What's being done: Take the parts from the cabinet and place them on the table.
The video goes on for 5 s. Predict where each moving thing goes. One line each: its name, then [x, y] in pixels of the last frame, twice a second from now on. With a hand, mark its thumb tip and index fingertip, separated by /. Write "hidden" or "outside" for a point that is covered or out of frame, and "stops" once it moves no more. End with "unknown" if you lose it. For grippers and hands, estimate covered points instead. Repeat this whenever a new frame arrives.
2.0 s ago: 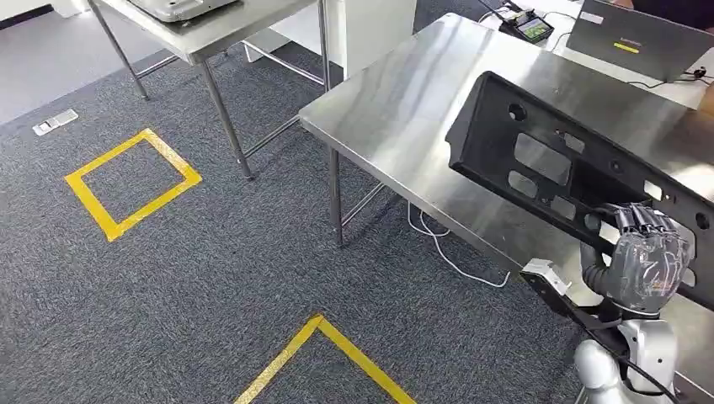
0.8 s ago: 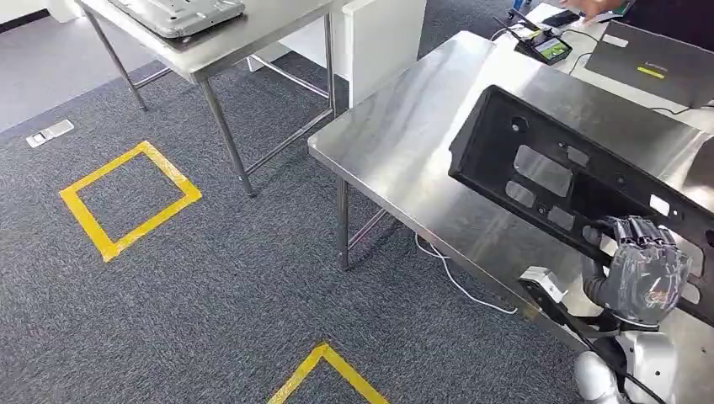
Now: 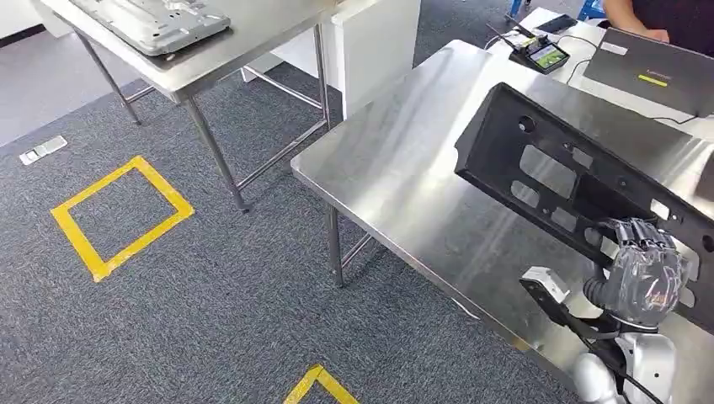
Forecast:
black license plate holder: [602, 205] [602, 212] [601, 216] [599, 215] [596, 210] [596, 210] [596, 215] [605, 227] [564, 196] [486, 172] [443, 180]
five-fingered robot hand: [592, 235]/[600, 223] [590, 238]/[597, 226] [590, 241]/[597, 229] [587, 238]/[594, 227] [583, 232]/[590, 222] [585, 232]/[591, 220] [589, 237]/[595, 225] [596, 241]/[603, 230] [544, 204]/[553, 187] [461, 185]/[466, 164] [418, 199]/[422, 169]

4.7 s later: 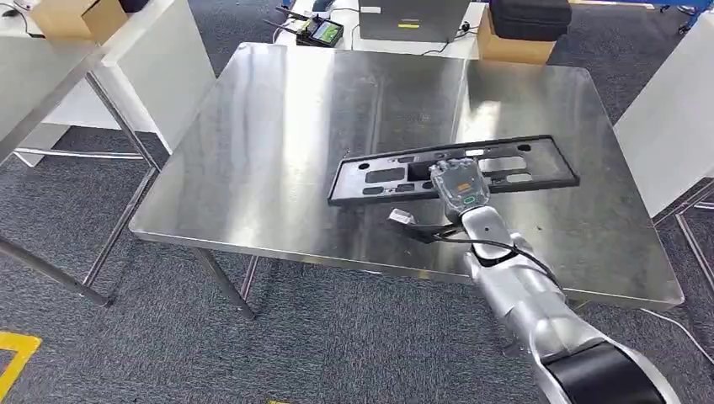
black license plate holder: [454, 171] [435, 186] [427, 193] [427, 193] [427, 193] [417, 174] [407, 156] [403, 133] [407, 109] [409, 89] [407, 68]
five-fingered robot hand: [430, 189]/[433, 166] [410, 205]/[415, 171] [402, 220]/[422, 191] [423, 203]/[459, 145] [477, 250]/[530, 177] [437, 257]/[463, 195] [397, 264]/[396, 212] outside outside outside outside

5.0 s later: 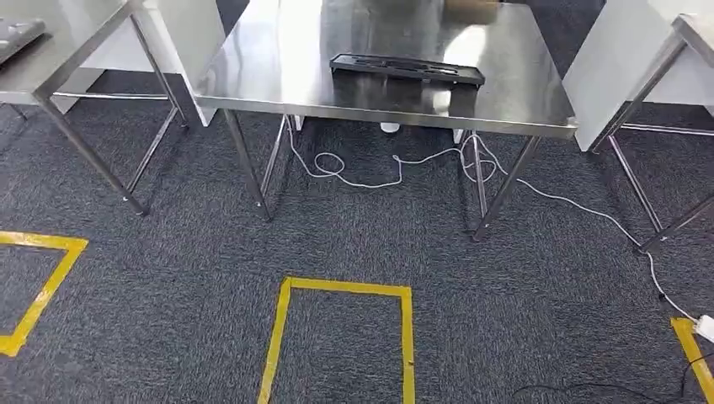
black license plate holder: [407, 68] [401, 53] [398, 37] [399, 22] [397, 16] [394, 13] [374, 10] [327, 8] [280, 6] [223, 9] [150, 21]
human hand on the left: outside outside outside [673, 309]/[685, 323] [666, 299]/[678, 312] [658, 286]/[668, 298] [637, 267]/[646, 279] [596, 241]/[605, 252] [556, 214]/[564, 225] [512, 195]/[520, 204] [461, 186]/[470, 194]
human hand on the right: outside outside outside outside outside outside outside outside outside [652, 327]/[661, 336] [603, 272]/[612, 277]

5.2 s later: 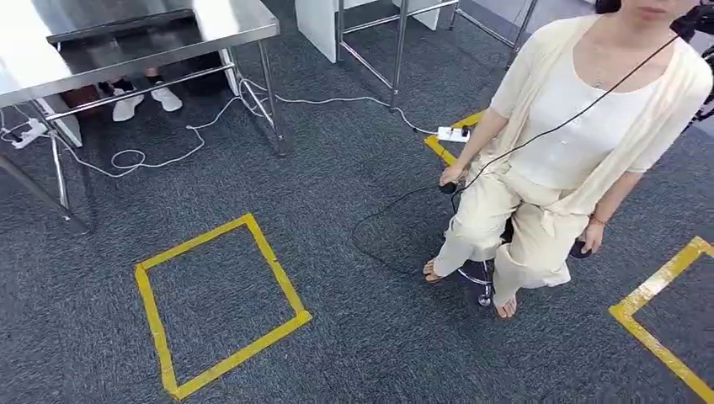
black license plate holder: [121, 26] [54, 46] hidden hidden hidden hidden hidden hidden hidden hidden hidden
human hand on the left: [441, 183]/[450, 190] [391, 172]/[399, 177] [345, 164]/[353, 170] [288, 168]/[297, 173] [233, 179]/[242, 182] [184, 194]/[193, 197] [129, 219]/[139, 221] [69, 258]/[79, 260] outside outside outside
human hand on the right: [583, 250]/[592, 253] [521, 212]/[531, 215] [470, 190]/[479, 191] [413, 173]/[421, 173] [359, 166]/[368, 165] [312, 164]/[320, 161] [262, 170]/[270, 166] [207, 185]/[216, 180] [152, 208]/[161, 202] [91, 243]/[100, 234] [29, 289]/[38, 278]

